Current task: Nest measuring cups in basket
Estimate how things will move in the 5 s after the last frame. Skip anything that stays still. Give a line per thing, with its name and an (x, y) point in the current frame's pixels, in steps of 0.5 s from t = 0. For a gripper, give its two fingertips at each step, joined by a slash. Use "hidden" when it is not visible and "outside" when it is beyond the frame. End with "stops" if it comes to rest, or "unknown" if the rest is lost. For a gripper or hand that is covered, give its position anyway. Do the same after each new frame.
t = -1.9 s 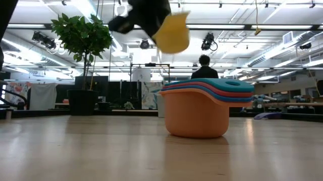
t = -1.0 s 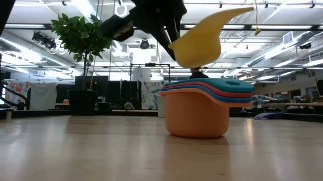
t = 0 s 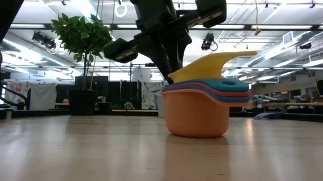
orange measuring cup: (200, 113) (205, 112) (210, 112) (212, 113) (212, 113) (212, 113) (212, 113) (216, 113) (235, 113) (245, 114) (245, 114)
blue measuring cup: (203, 104) (209, 103) (215, 103) (216, 103) (216, 103) (216, 103) (216, 103) (220, 103) (238, 104) (245, 105) (245, 105)
pink-red measuring cup: (205, 99) (211, 98) (217, 98) (218, 98) (218, 98) (218, 98) (218, 98) (222, 98) (239, 99) (245, 100) (245, 100)
teal measuring cup: (207, 93) (213, 92) (219, 92) (219, 92) (219, 92) (219, 92) (219, 92) (223, 92) (240, 94) (244, 95) (244, 95)
yellow measuring cup: (203, 72) (214, 76) (222, 79) (222, 85) (222, 85) (222, 85) (222, 85) (225, 86) (237, 88) (241, 89) (241, 89)
robot's left gripper: (175, 93)/(176, 92) (182, 89)/(190, 86) (182, 84)/(189, 80) (181, 52)/(188, 48) (169, 21)/(175, 14) (128, 4)/(128, 3) (148, 35)/(148, 35) (166, 106)/(166, 106) (203, 101)/(203, 101) (203, 103)/(203, 103) (181, 69)/(181, 69)
robot's right gripper: outside outside outside outside outside outside (292, 29)/(292, 29) (300, 56)/(299, 56) (308, 71)/(308, 71) outside (305, 78)/(305, 79)

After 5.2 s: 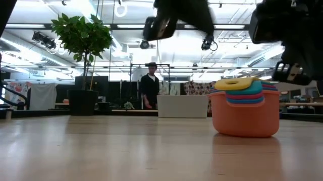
orange measuring cup: (245, 114) (245, 114) (238, 114) (237, 113) (237, 113) (222, 112) (202, 111) (190, 110) stops
blue measuring cup: (245, 105) (245, 105) (240, 105) (240, 104) (240, 104) (226, 103) (208, 103) (197, 102) stops
pink-red measuring cup: (245, 100) (245, 100) (241, 100) (241, 99) (242, 99) (228, 99) (210, 98) (200, 98) stops
teal measuring cup: (244, 95) (244, 95) (242, 95) (243, 94) (243, 94) (230, 94) (213, 94) (202, 94) stops
yellow measuring cup: (241, 89) (241, 89) (243, 88) (244, 88) (245, 88) (232, 89) (215, 90) (205, 90) stops
robot's left gripper: (212, 32)/(212, 32) (204, 80)/(204, 80) (220, 95)/(220, 95) (187, 80)/(187, 80) (180, 31)/(180, 31) (171, 32)/(171, 32) (166, 31)/(166, 31) (147, 6)/(147, 6) outside outside outside
robot's right gripper: (318, 78)/(318, 78) (312, 107)/(312, 107) (293, 115)/(293, 116) (286, 87)/(286, 88) (296, 117)/(296, 117) (242, 115)/(242, 115) (217, 90)/(217, 90) (263, 36)/(261, 38) (312, 48)/(305, 55) outside outside

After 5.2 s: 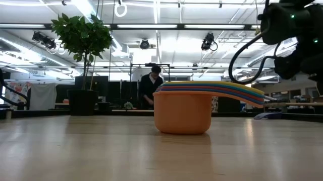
green measuring cup: hidden hidden hidden hidden (309, 81) (284, 62) (244, 32) (197, 40) (206, 47) (199, 60) (203, 72)
robot's left gripper: outside outside outside outside outside (122, 8)/(122, 7) (92, 5)/(92, 5) outside outside stops
robot's right gripper: outside outside outside outside (316, 104)/(316, 104) (276, 64)/(276, 64) (224, 35)/(224, 36) (175, 43)/(175, 44) (183, 54)/(184, 54) (175, 68)/(176, 69) (180, 83)/(182, 84)

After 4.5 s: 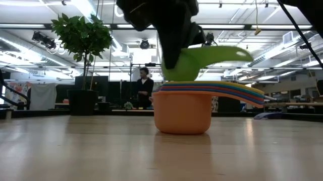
green measuring cup: (199, 60) (203, 72) (208, 84) stops
robot's right gripper: (175, 68)/(176, 69) (180, 83)/(182, 84) (178, 75)/(185, 83) (166, 42)/(173, 54) (180, 12)/(185, 18) (187, 3)/(187, 4) (209, 23)/(209, 23) (253, 53)/(253, 53) (258, 79)/(259, 78) (264, 95)/(260, 96) (266, 109)/(260, 110)

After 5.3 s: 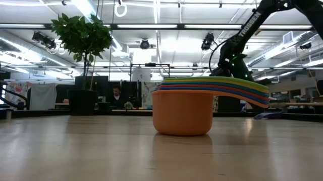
small purple measuring cup: (268, 116) (273, 116) stops
robot's right gripper: (266, 110)/(261, 111) (271, 114)/(266, 115) (273, 117)/(267, 117) (250, 108)/(250, 107) (256, 107)/(260, 106) (258, 110)/(263, 109) (259, 110)/(263, 109) (245, 110)/(252, 110) (252, 110)/(260, 108) stops

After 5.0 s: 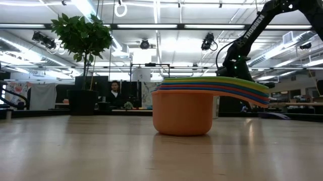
small purple measuring cup: (273, 116) (273, 116) (273, 116) (273, 115) (270, 114) (262, 114) (255, 114) (251, 112) (251, 96) (256, 58) (233, 38)
robot's left gripper: (100, 1)/(100, 1) outside outside outside outside outside outside outside outside outside outside
robot's right gripper: (253, 112)/(261, 110) (256, 112)/(263, 111) (258, 114)/(263, 113) (260, 114)/(261, 114) (255, 116)/(256, 116) (243, 113)/(244, 113) (240, 114)/(241, 113) (238, 113)/(239, 112) (238, 93)/(238, 92) (231, 54)/(231, 55) (200, 28)/(201, 29)

